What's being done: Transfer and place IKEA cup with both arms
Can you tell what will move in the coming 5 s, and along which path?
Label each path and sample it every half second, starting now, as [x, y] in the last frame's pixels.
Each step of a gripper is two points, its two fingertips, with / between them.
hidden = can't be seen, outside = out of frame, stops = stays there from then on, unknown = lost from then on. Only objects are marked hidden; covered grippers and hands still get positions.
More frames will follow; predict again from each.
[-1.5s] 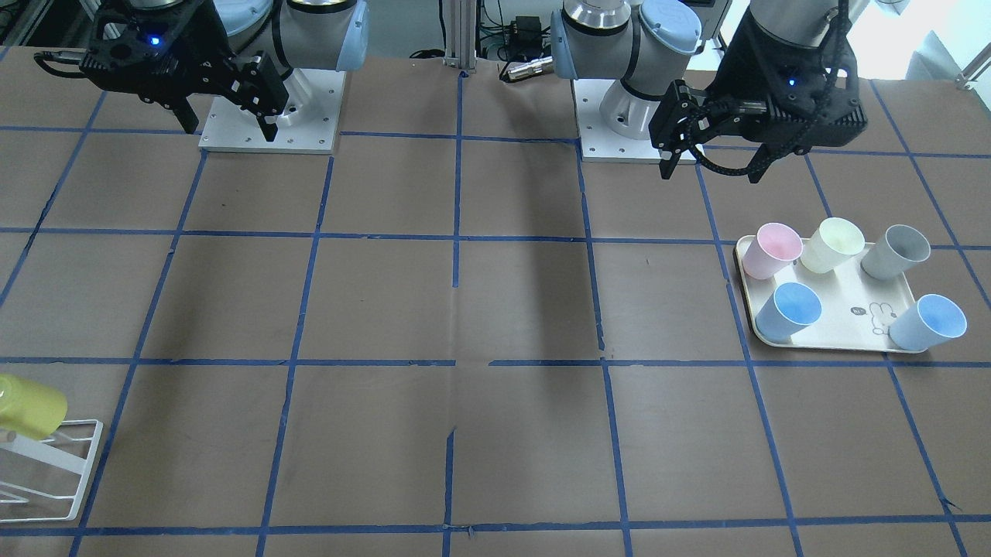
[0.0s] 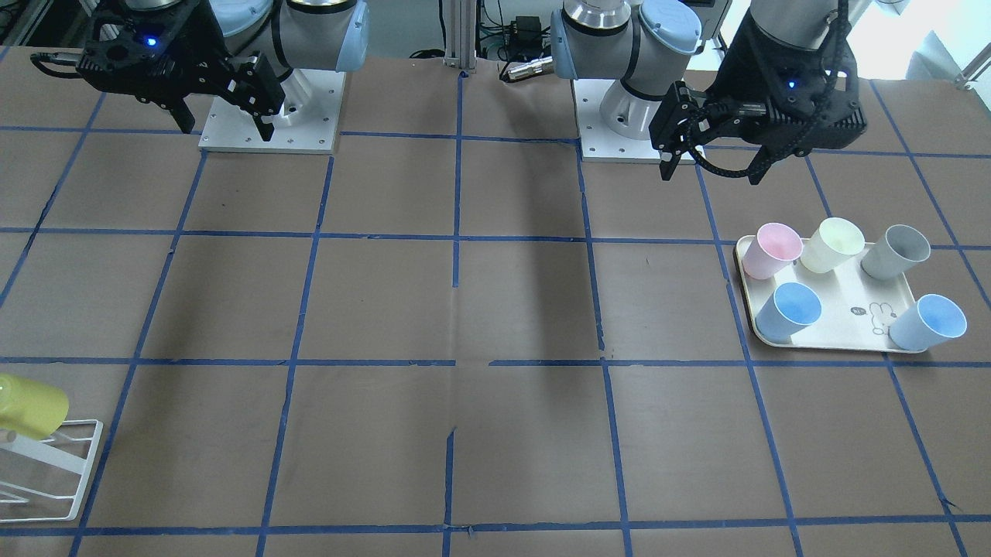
robot's right gripper: [263, 139]/[191, 132] [224, 157]/[151, 149] [152, 202]/[75, 198] [72, 256]/outside [48, 329]/outside [46, 362]/outside [32, 377]/outside [40, 383]/outside [48, 387]/outside [51, 390]/outside [40, 394]/outside

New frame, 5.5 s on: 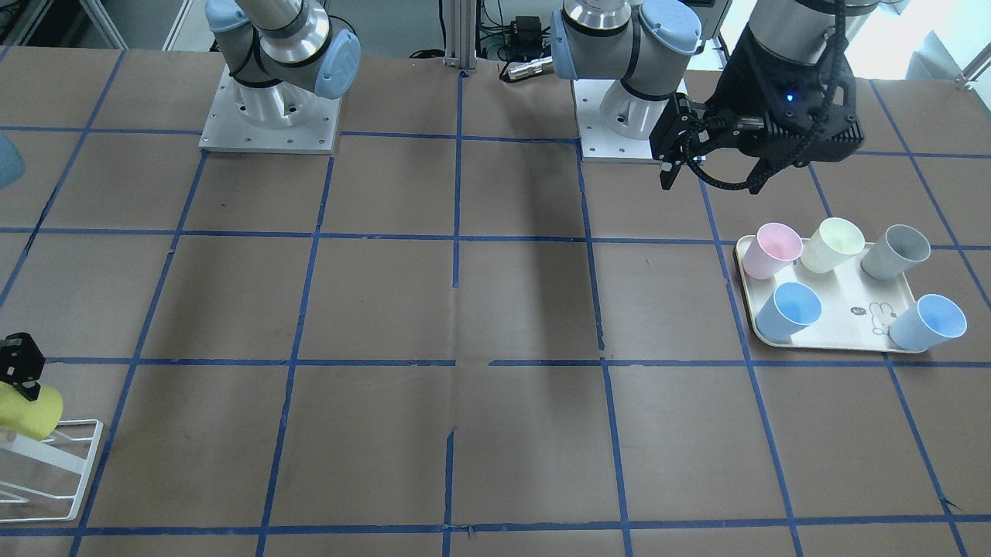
yellow cup: [23, 405] [6, 367] [92, 325] [238, 280] [371, 235] [440, 188] [508, 140] [513, 145] [514, 153] [517, 151] [521, 148]
robot's left gripper: [747, 189]/[668, 185] [747, 180]/[667, 175] [753, 173]/[673, 169] [750, 169]/[670, 162] [704, 167]/[643, 147] [660, 184]/[640, 151] [625, 193]/[634, 164] [593, 174]/[596, 140] [572, 171]/[571, 137] [559, 176]/[560, 142] [552, 179]/[555, 146]
robot's right gripper: [25, 394]/outside outside [8, 297]/outside [185, 269]/[127, 271] [387, 215]/[339, 226] [491, 135]/[458, 160] [500, 119]/[486, 145] [501, 137]/[490, 158] [503, 138]/[492, 158] [505, 133]/[496, 153] [508, 135]/[500, 154]

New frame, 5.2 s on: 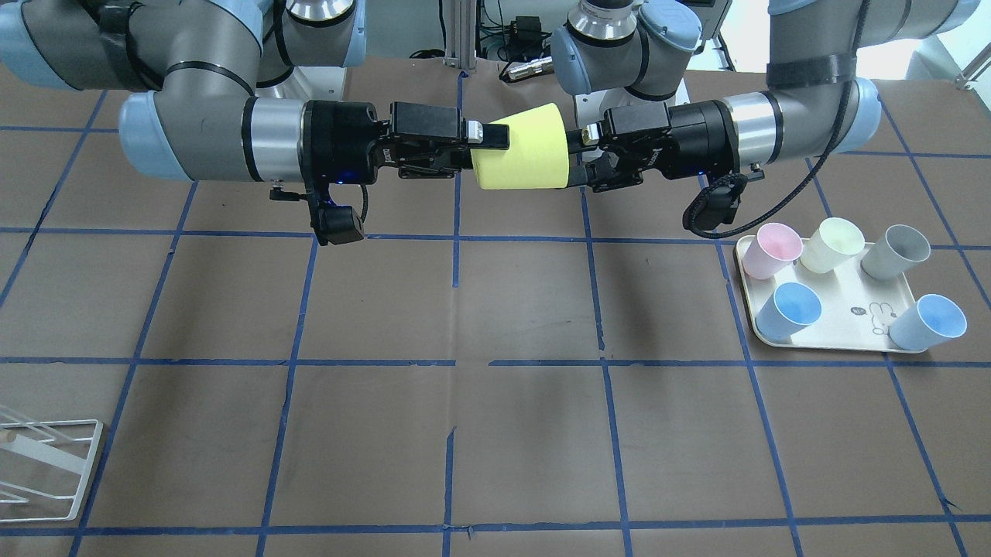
yellow cup: [522, 147] [525, 151] [526, 151] [527, 150] [527, 148] [526, 144] [552, 163] [606, 203] [697, 234] [838, 249] [861, 279]
robot's left gripper: [543, 177]/[547, 144] [536, 176]/[540, 147] [531, 174]/[533, 159] [531, 166]/[531, 165] [534, 161]/[534, 160] [535, 159]/[535, 158] [536, 160]/[536, 159] [567, 195]/[567, 194] [724, 236]/[722, 236] [887, 252]/[885, 252] [918, 290]/[916, 290]
robot's right gripper: [510, 136]/[501, 154] [510, 140]/[502, 157] [511, 141]/[502, 157] [515, 141]/[506, 156] [510, 141]/[500, 158] [471, 162]/[467, 177] [363, 215]/[381, 219] [337, 239]/[339, 230] [322, 228]/[293, 213] [301, 201]/[243, 187] [280, 158]/[212, 150]

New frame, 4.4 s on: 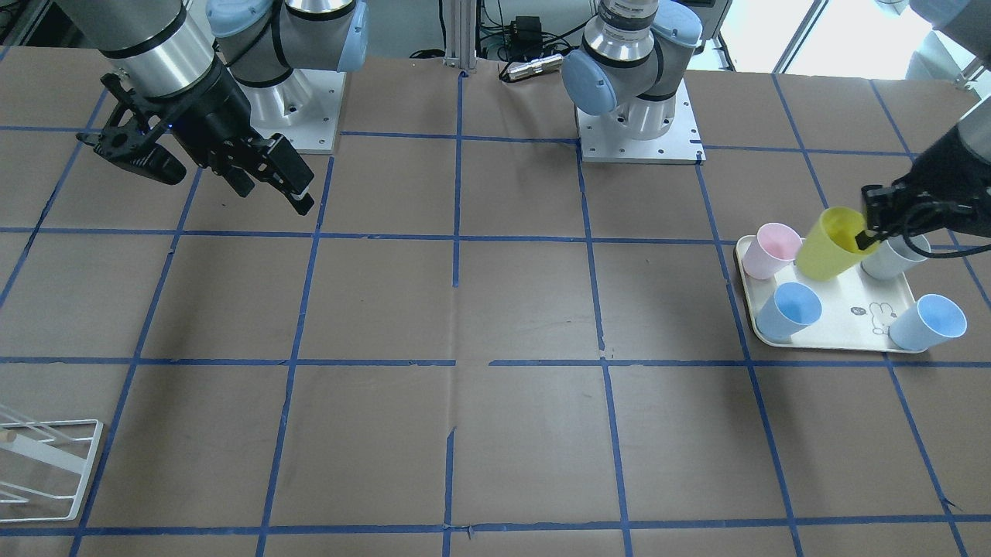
yellow cup: [833, 243] [856, 273] [877, 301] [864, 308] [853, 314] stops
robot's left gripper: [858, 245]/[856, 244] [921, 282]/[920, 281] [897, 309]/[896, 309] [882, 315]/[881, 314] [877, 318]/[875, 317] [897, 318]/[863, 305] [903, 292]/[856, 281] [801, 238]/[732, 234] [714, 202]/[638, 204] [719, 195]/[644, 197] [739, 192]/[663, 194]
robot's right gripper: [308, 211]/[256, 195] [284, 163]/[217, 155] [274, 154]/[205, 145] [270, 155]/[200, 146] [274, 152]/[204, 144] stops

